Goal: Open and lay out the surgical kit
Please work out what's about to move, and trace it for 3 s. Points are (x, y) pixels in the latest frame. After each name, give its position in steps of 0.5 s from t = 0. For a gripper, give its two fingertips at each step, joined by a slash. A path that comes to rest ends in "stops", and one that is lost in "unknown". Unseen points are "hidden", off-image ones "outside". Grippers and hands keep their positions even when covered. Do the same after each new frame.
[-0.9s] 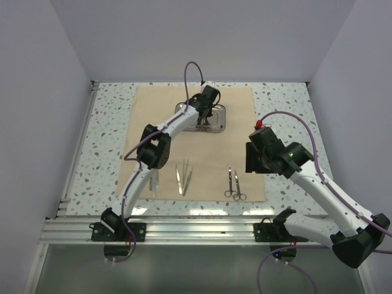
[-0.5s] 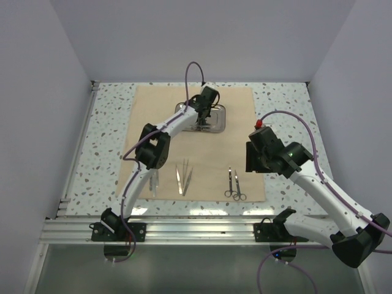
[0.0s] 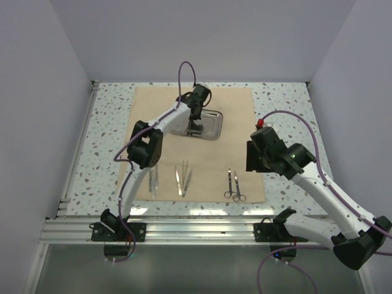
steel ring-handled forceps: (193, 129) (188, 121) (212, 160) (224, 180) (230, 187) stops
robot's left gripper: (191, 117)/(191, 117) (187, 105)/(187, 105) (220, 148)/(220, 148) (226, 166)/(226, 166) (226, 171)/(237, 172) (209, 140)/(225, 142) (145, 132)/(166, 133)
robot's right gripper: (248, 165)/(262, 166) (247, 164)/(260, 165) (251, 155)/(265, 156) (260, 164)/(273, 166) (262, 169)/(279, 172) (255, 156)/(279, 159) (255, 137)/(278, 140)

